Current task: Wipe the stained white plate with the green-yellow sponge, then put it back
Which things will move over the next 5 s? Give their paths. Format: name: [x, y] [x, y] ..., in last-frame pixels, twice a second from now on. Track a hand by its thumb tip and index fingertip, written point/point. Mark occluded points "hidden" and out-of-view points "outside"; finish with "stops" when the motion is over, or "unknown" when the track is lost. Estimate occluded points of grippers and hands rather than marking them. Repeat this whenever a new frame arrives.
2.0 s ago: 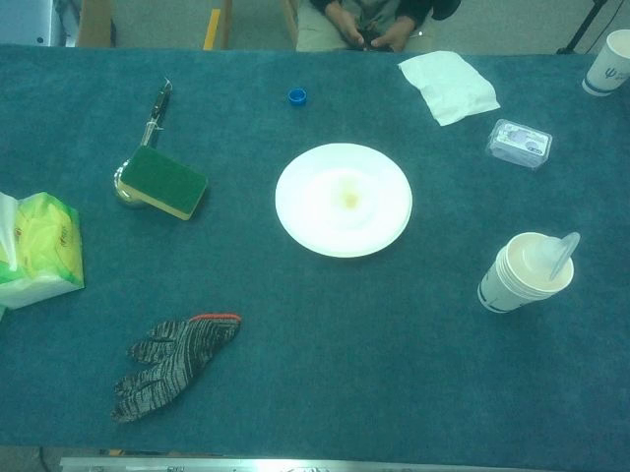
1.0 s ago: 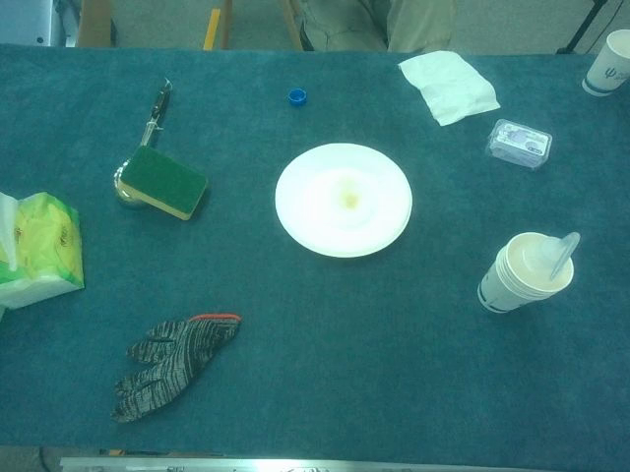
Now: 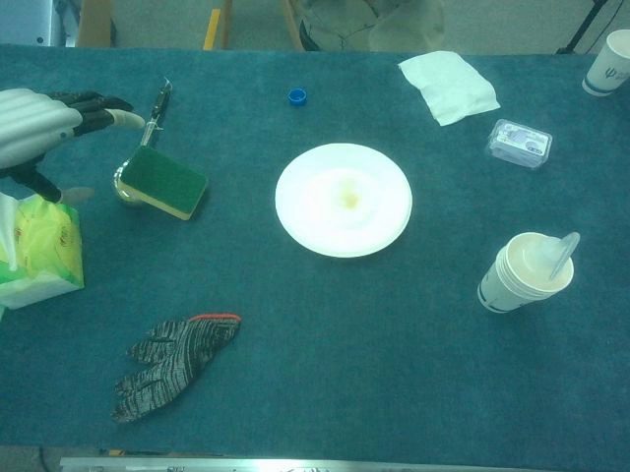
green-yellow sponge: [163, 182] [163, 182] [163, 182] [164, 182] [164, 183] [164, 184] [166, 183] [191, 184] [243, 188] [289, 189] [323, 191]
five-fingered robot hand: [93, 193]/[144, 124] [111, 198]/[158, 138] [133, 198]/[170, 149] [140, 197]/[171, 155] [141, 197]/[170, 159] [141, 198]/[169, 160] [142, 198]/[170, 160] [166, 197]/[196, 158] [216, 199]/[248, 161] [263, 199]/[293, 163] [297, 199]/[325, 165]

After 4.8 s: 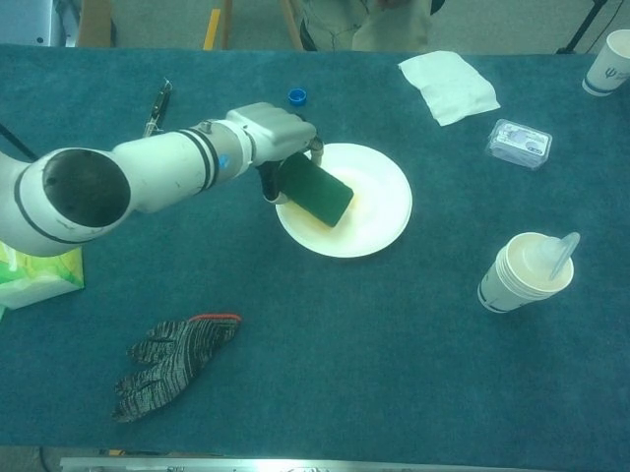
green-yellow sponge: [313, 190] [338, 194] [326, 184] [318, 176] [327, 179] [325, 184] [310, 167] [317, 161] [315, 175] [305, 177] [301, 176]
five-fingered robot hand: [287, 199]/[316, 164] [312, 200]/[340, 167] [301, 190]/[328, 158] [293, 182]/[320, 150] [301, 185]/[328, 153] [298, 189]/[326, 157] [284, 173]/[312, 140] [290, 170]/[320, 137] [289, 182]/[316, 149] [279, 184]/[304, 150] [275, 185]/[301, 150]

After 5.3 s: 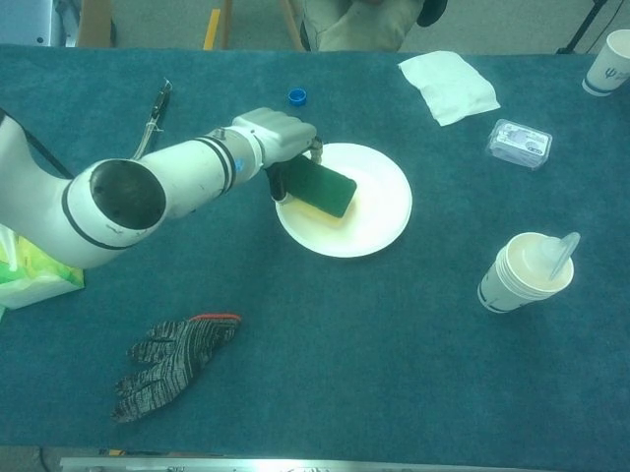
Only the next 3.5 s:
green-yellow sponge: [317, 187] [330, 191] [319, 186] [280, 163] [235, 151] [212, 162] stops
five-fingered robot hand: [291, 198]/[316, 163] [304, 201]/[327, 166] [293, 196]/[314, 161] [255, 175]/[277, 138] [213, 160]/[238, 111] [169, 156]/[198, 90] [108, 139]/[131, 67] outside

